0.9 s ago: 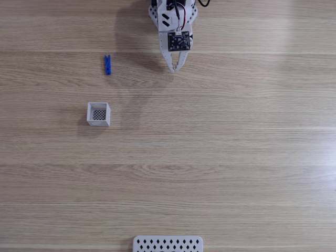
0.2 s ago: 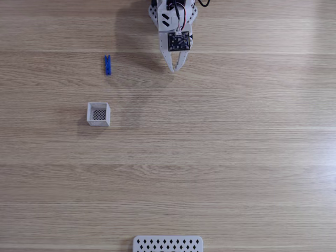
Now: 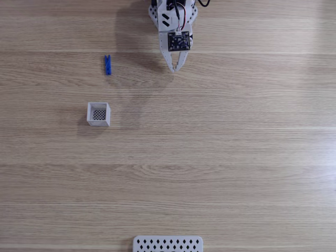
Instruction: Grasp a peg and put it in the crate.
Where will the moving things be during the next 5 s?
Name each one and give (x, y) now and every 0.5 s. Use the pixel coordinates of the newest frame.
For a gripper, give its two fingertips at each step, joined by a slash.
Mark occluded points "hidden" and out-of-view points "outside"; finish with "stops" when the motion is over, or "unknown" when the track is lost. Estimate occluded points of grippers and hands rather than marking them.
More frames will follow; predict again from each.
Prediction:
gripper: (174, 68)/(174, 68) (174, 68)/(174, 68) (174, 68)/(174, 68) (175, 68)/(175, 68) (175, 68)/(175, 68) (174, 65)/(174, 65) (138, 68)/(138, 68) (105, 58)/(106, 58) (106, 61)/(117, 62) (102, 66)/(112, 66) (103, 66)/(111, 66)

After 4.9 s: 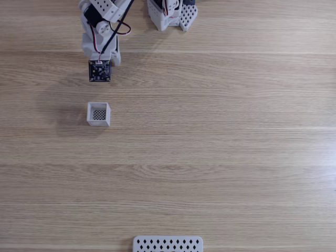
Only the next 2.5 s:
blue clothes peg: hidden hidden (65, 86) (82, 104) (92, 109) (96, 115)
gripper: (103, 66)/(113, 66) (103, 65)/(106, 65) (66, 86)/(68, 88) (86, 114)/(88, 116) (95, 108)/(98, 110) (94, 109)/(104, 115)

